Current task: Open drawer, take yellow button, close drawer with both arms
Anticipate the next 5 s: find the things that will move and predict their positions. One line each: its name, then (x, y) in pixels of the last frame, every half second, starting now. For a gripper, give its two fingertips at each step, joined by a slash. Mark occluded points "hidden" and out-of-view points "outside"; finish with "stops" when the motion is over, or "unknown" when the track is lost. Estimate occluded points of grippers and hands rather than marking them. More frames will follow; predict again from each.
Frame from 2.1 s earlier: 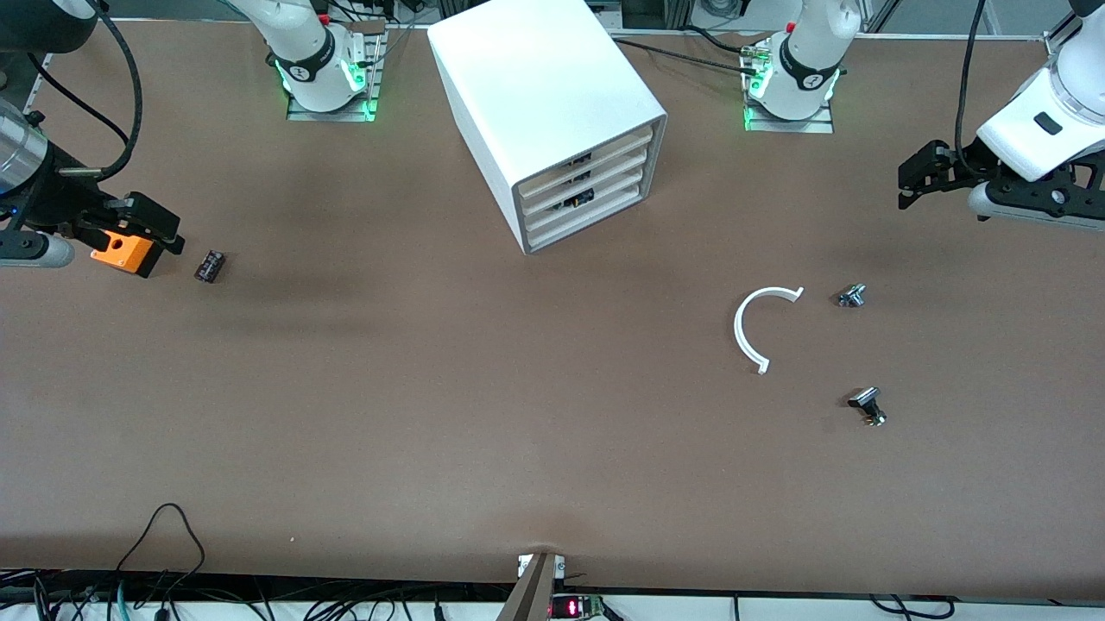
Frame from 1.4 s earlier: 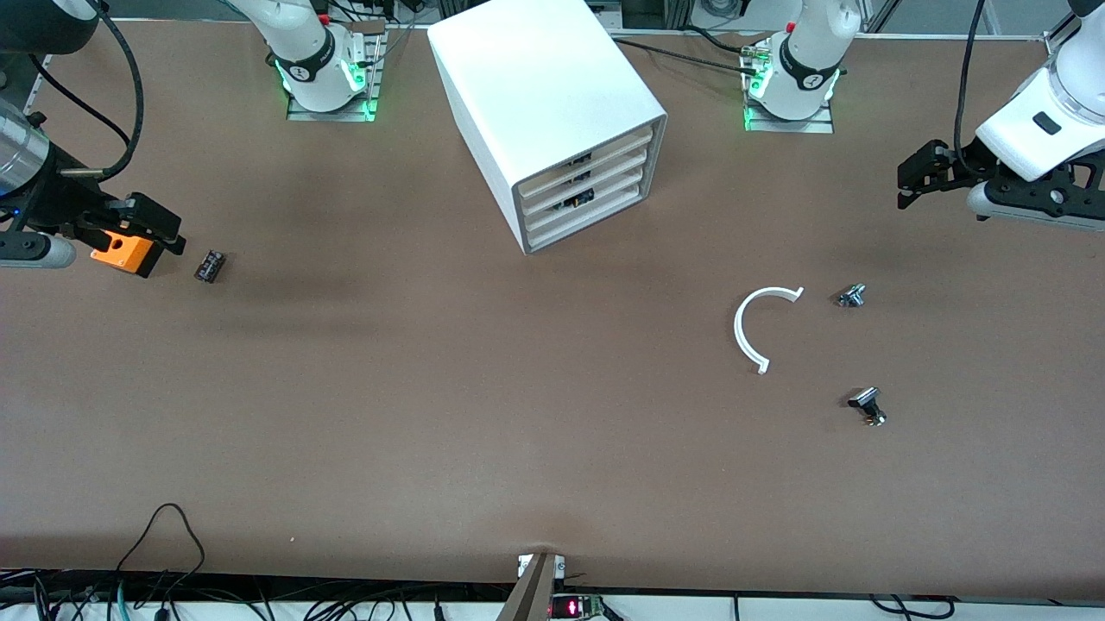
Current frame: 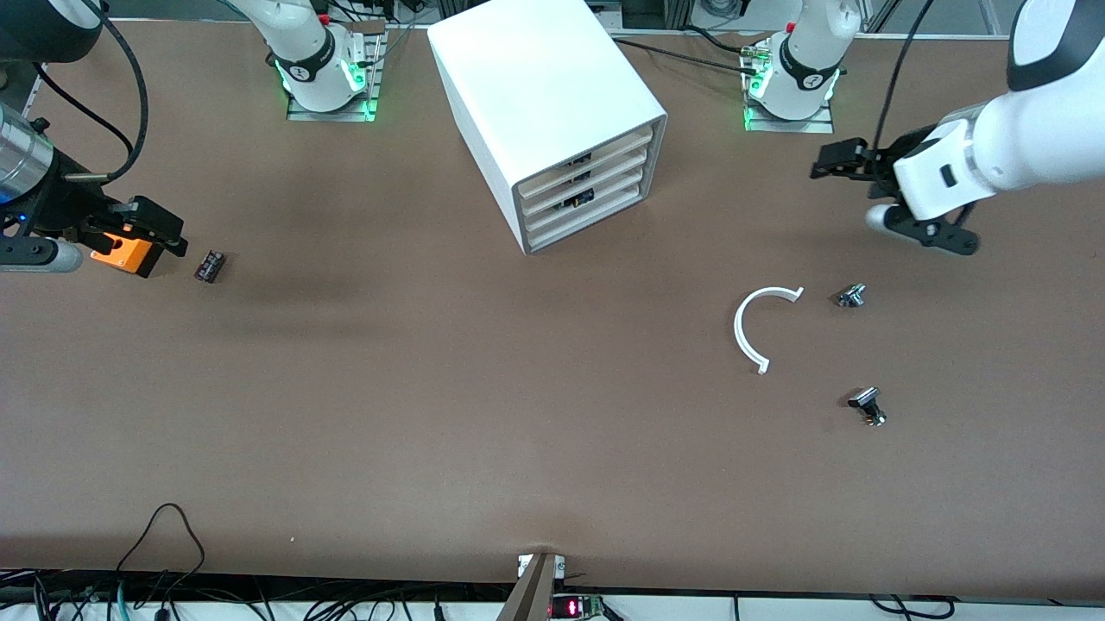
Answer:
white drawer: (563, 112) (563, 112) (563, 112) (563, 112) (563, 112) (563, 112) (580, 141) (600, 175) (618, 205) stops
robot's left gripper: (815, 173)/(868, 192) (729, 179)/(757, 207) (652, 189)/(664, 218) (626, 154)/(630, 176) (604, 143)/(608, 163) (604, 149)/(604, 153) (632, 189)/(633, 193) (657, 232)/(657, 236) (664, 244)/(666, 257) (696, 240)/(719, 268) (730, 251)/(775, 272)
robot's right gripper: (113, 249)/(181, 251) (115, 247)/(182, 250) (144, 259)/(207, 261) (192, 256)/(251, 269) (242, 254)/(296, 278) (265, 268)/(315, 300) (306, 279)/(347, 318) (384, 280)/(418, 326) (474, 272)/(506, 317) (573, 239)/(601, 282) (614, 230)/(640, 272)

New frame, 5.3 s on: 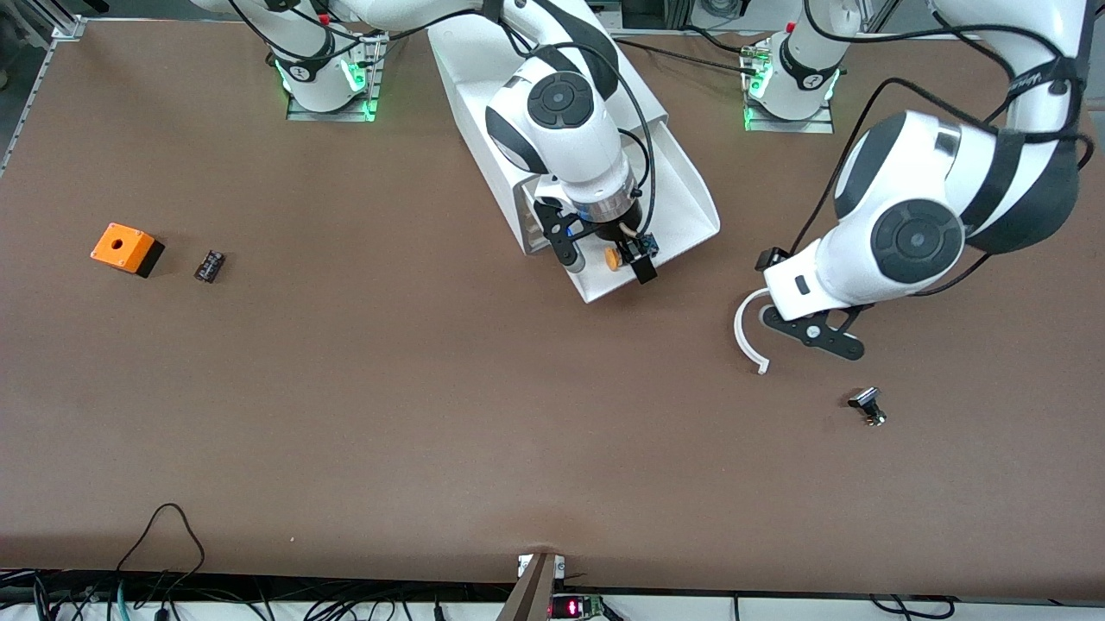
white drawer: (622, 209) (622, 209) (622, 209) (622, 209) (622, 209) (603, 181) (580, 143) (568, 121) (563, 112) stops
yellow button with black body: (630, 252) (630, 252) (615, 260) (519, 288) (401, 321) (300, 340) (263, 334) (265, 330) stops
robot's left gripper: (771, 273)/(828, 295) (813, 307)/(873, 315) (766, 335)/(817, 329) (740, 322)/(788, 310) (657, 302)/(700, 284) (612, 264)/(655, 246) (592, 225)/(637, 211) (580, 200)/(625, 185) (575, 192)/(620, 177) (580, 198)/(625, 182) (671, 251)/(722, 239)
robot's right gripper: (622, 236)/(646, 277) (633, 240)/(648, 267) (626, 244)/(636, 264) (548, 279)/(560, 300) (401, 303)/(424, 314) (289, 330)/(314, 332) (251, 328)/(273, 326) (252, 323)/(272, 321) (259, 325)/(286, 323) (245, 333)/(290, 329) (211, 319)/(265, 316)

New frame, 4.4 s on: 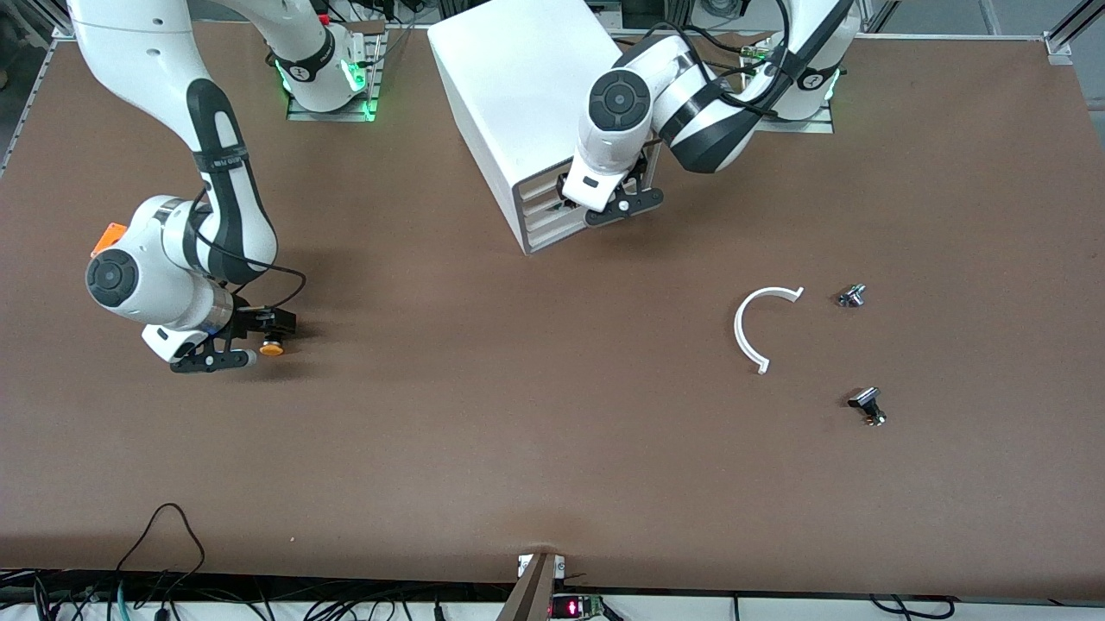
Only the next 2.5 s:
robot's left gripper: (576, 194)/(621, 179) (661, 247)/(713, 234) (737, 267)/(797, 262) (812, 245)/(880, 251) (893, 231)/(962, 244) (892, 217)/(963, 230)
robot's right gripper: (245, 333)/(290, 329) (219, 321)/(271, 318) (163, 303)/(226, 299) (110, 275)/(182, 274) (63, 263)/(133, 266) (89, 260)/(155, 263)

